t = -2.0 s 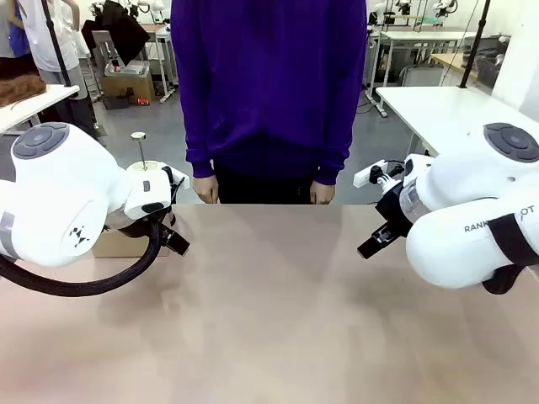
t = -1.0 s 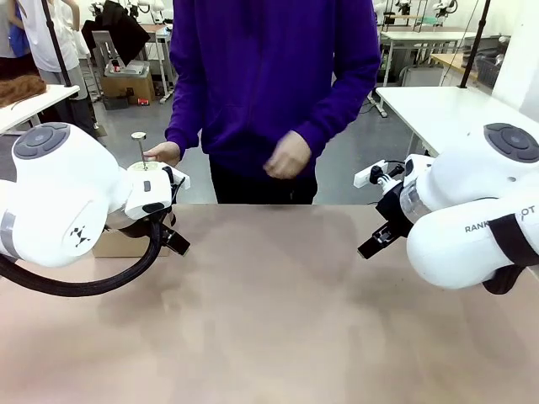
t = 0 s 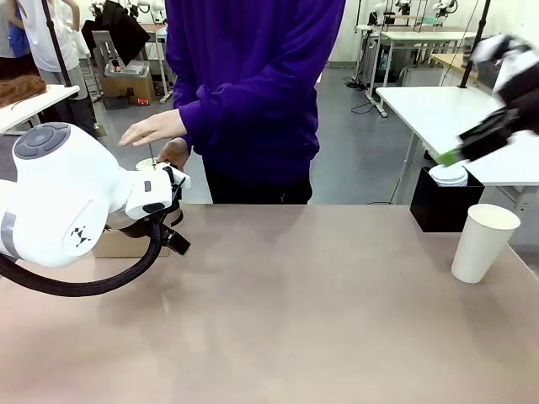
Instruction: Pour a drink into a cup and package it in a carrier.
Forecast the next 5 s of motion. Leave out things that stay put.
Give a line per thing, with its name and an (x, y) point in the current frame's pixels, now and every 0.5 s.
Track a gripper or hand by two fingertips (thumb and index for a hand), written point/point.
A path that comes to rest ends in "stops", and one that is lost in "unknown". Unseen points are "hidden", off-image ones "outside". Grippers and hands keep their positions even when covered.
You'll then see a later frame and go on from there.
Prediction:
glass French press: (160, 193) (160, 193) (160, 193) (160, 193) (160, 193) (160, 193) (160, 193) (160, 193) (172, 168) (187, 137) (202, 106)
hand on the left: (157, 160)/(165, 170) (157, 160)/(165, 170) (157, 160)/(166, 170) (157, 160)/(166, 170) (158, 160)/(166, 170) (158, 161)/(167, 171) (158, 161)/(167, 171) (160, 161)/(168, 171) (171, 137)/(178, 149) (185, 107)/(189, 121) (199, 77)/(201, 93)
hand on the right: (135, 144)/(120, 143) (137, 148)/(120, 146) (139, 152)/(120, 149) (141, 157)/(121, 154) (142, 162)/(122, 160) (144, 168)/(125, 167) (147, 171)/(128, 170) (147, 172)/(128, 169) (162, 142)/(143, 138) (179, 105)/(162, 100) (197, 68)/(181, 61)
robot's right gripper: (453, 145)/(431, 163) (533, 151)/outside (511, 163)/(518, 179) (524, 162)/(532, 179) outside (521, 205)/(531, 223) (509, 217)/(517, 237) (499, 223)/(508, 244) (487, 229)/(498, 250) (472, 234)/(483, 255) (459, 236)/(470, 256)

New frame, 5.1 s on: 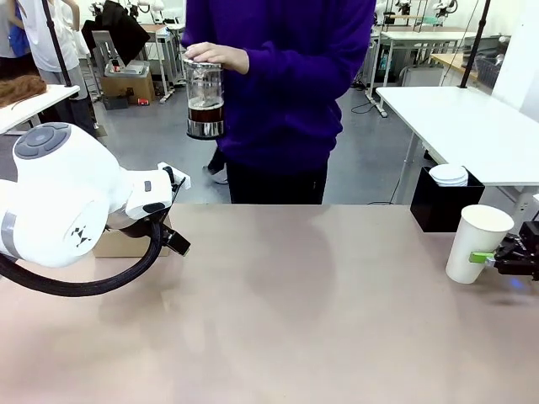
glass French press: (205, 99) (193, 112) (194, 114) (212, 106) (233, 109) (255, 116) (273, 123) (289, 133) (294, 139) stops
white paper cup: (476, 244) (476, 246) (483, 231) (426, 191) (348, 172) (325, 183) (324, 191) stops
hand on the left: (201, 72)/(203, 88) (189, 82)/(192, 99) (190, 83)/(194, 101) (208, 77)/(210, 92) (227, 77)/(225, 92) (248, 83)/(245, 99) (267, 89)/(262, 104) (286, 101)/(280, 114) (306, 107)/(293, 117) (317, 111)/(303, 118) (323, 113)/(307, 117)
hand on the right: (200, 61)/(184, 53) (189, 72)/(173, 66) (190, 74)/(174, 68) (217, 66)/(201, 60) (243, 69)/(230, 63) (263, 74)/(256, 74) (273, 73)/(281, 84) (296, 80)/(310, 97) (310, 93)/(330, 115) (315, 97)/(337, 125) (318, 99)/(339, 129)
robot's right gripper: (457, 236)/(468, 255) (457, 237)/(467, 255) (464, 226)/(472, 242) (408, 179)/(405, 188) (338, 165)/(329, 171) (318, 177)/(307, 184) (317, 184)/(307, 193) stops

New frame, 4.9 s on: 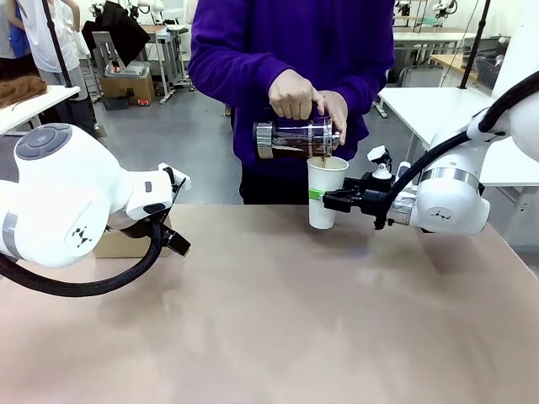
glass French press: (296, 139) (298, 140) (293, 148) (253, 156) (174, 186) (151, 193) stops
white plastic lid: hidden hidden hidden hidden hidden hidden hidden hidden (427, 110) (328, 161) (327, 163)
hand on the left: (322, 113)/(307, 117) (326, 114)/(311, 118) (291, 117)/(284, 127) (243, 129)/(241, 144) (173, 152)/(175, 164) (167, 166)/(174, 176) (233, 194)/(231, 200) (272, 185)/(276, 195) (302, 177)/(302, 201) (309, 170)/(311, 215) (307, 169)/(313, 215)
hand on the right: (318, 98)/(339, 128) (320, 101)/(341, 131) (296, 101)/(321, 116) (257, 118)/(248, 116) (186, 146)/(174, 148) (221, 153)/(218, 153) (382, 147)/(394, 153) (426, 152)/(445, 160) (409, 94)/(440, 111) (320, 147)/(313, 164) (308, 154)/(305, 171)

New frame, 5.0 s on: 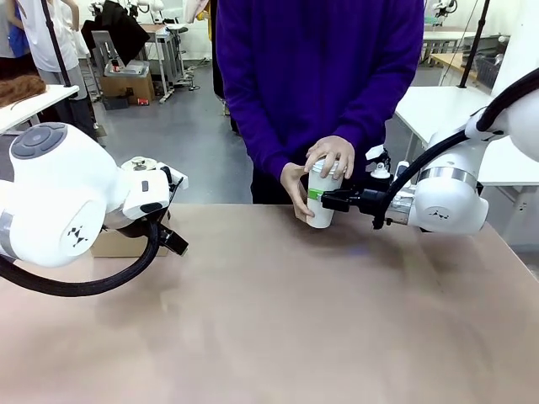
glass French press: (151, 193) (151, 193) (156, 192) (184, 188) (211, 183) (233, 180) hidden hidden hidden hidden (467, 89)
white paper cup: (323, 192) (323, 192) (326, 189) (337, 172) (347, 155) (361, 137) (383, 115) (405, 94) (419, 81) stops
white plastic lid: (327, 163) (327, 164) (330, 160) (341, 141) (353, 122) (367, 101) (392, 74) (417, 47) (432, 30) stops
hand on the left: (307, 169)/(313, 215) (279, 178)/(284, 204) (255, 182)/(258, 193) (246, 168)/(245, 179) (238, 155)/(232, 164) (231, 145)/(222, 152) outside outside outside outside outside
hand on the right: (308, 154)/(305, 171) (331, 163)/(333, 176) (349, 171)/(355, 179) outside outside outside outside outside (393, 67)/(399, 77) outside outside
robot's left gripper: (184, 252)/(156, 234) (184, 252)/(156, 234) (184, 252)/(156, 234) (184, 252)/(156, 234) (184, 252)/(156, 234) (185, 252)/(157, 233) (185, 252)/(157, 233) (185, 252)/(157, 233) (185, 252)/(157, 233) (185, 251)/(157, 233) (166, 210)/(132, 194)
robot's right gripper: (319, 184)/(309, 193) (319, 186)/(308, 194) (319, 185)/(308, 194) (319, 185)/(308, 194) (323, 176)/(312, 184) (356, 127)/(347, 136) (402, 76)/(393, 84) stops

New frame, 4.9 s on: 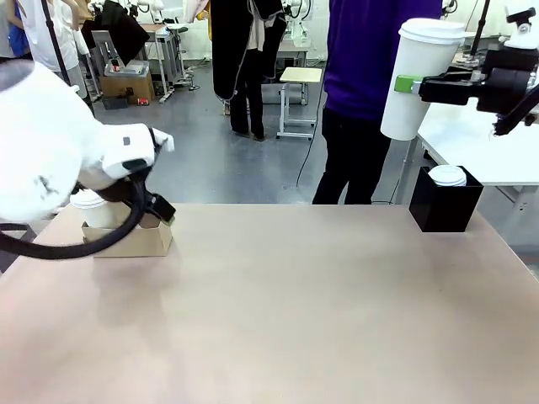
glass French press: (466, 88) (472, 95) (476, 100) stops
cardboard cup carrier: (127, 221) (127, 221) (127, 221) (127, 221) (127, 221) (127, 221) (127, 221) (127, 221) (128, 222) (154, 210) (181, 198)
white lidded paper cup: (100, 214) (100, 214) (100, 214) (100, 214) (100, 214) (100, 214) (100, 214) (100, 214) (102, 215) (126, 203) (150, 190)
hand on the left: outside outside outside (435, 112)/(442, 117) (390, 131)/(386, 138) (352, 127)/(346, 133) (318, 116)/(312, 120) (279, 119)/(275, 123) (249, 120)/(246, 125) (248, 124)/(244, 128) (247, 127)/(243, 132)
hand on the right: outside outside outside outside outside outside (373, 123)/(375, 128) (347, 123)/(349, 128) (321, 122)/(321, 127) (322, 129)/(322, 135) (323, 137)/(322, 142)
robot's left gripper: (171, 221)/(140, 204) (141, 157)/(98, 147) (118, 159)/(74, 157) (116, 163)/(73, 164) (119, 162)/(76, 164) (131, 163)/(89, 165) (116, 174)/(104, 175) (112, 176)/(111, 176) (117, 176)/(117, 177) (119, 176)/(118, 176) (143, 144)/(142, 144)

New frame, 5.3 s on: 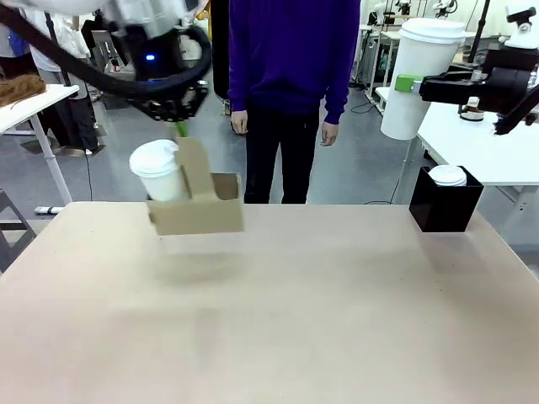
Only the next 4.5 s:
white paper cup: (419, 81) (419, 81) (419, 81) (419, 81) (418, 81) (406, 103) (382, 143) (367, 163) (352, 183) (339, 208)
white plastic lid: (432, 30) (432, 30) (432, 30) (432, 30) (432, 31) (416, 53) (387, 95) (373, 119) (358, 144) (345, 169)
cardboard cup carrier: (196, 191) (231, 227) (265, 262) (286, 284) stops
white lidded paper cup: (164, 182) (201, 215) (237, 249) (260, 270) stops
hand on the left: (246, 130)/(242, 134) outside outside outside (246, 171)/(242, 176) (239, 188)/(234, 194) (232, 199)/(227, 205) (237, 199)/(232, 205) (242, 199)/(237, 205) (250, 198)/(245, 204)
hand on the right: (323, 141)/(323, 146) (321, 146)/(322, 151) (320, 150)/(321, 156) (324, 158)/(327, 164) (334, 169)/(337, 174) (330, 177)/(331, 182) (322, 183)/(321, 189) outside outside outside
robot's left gripper: (190, 136)/(189, 136) (255, 179)/(254, 180) (288, 220)/(287, 220) (288, 235)/(287, 235) (294, 234)/(283, 233) (301, 223)/(279, 224) (273, 190)/(227, 190) (192, 203)/(159, 191) (195, 206)/(162, 193) (167, 220)/(145, 202)
robot's right gripper: (405, 73)/(396, 81) (405, 73)/(396, 81) (405, 73)/(396, 81) (405, 73)/(396, 81) (405, 73)/(396, 81) (393, 85)/(387, 95) (355, 151)/(366, 167) (333, 170)/(341, 189) (333, 172)/(341, 191) (317, 197)/(330, 216)

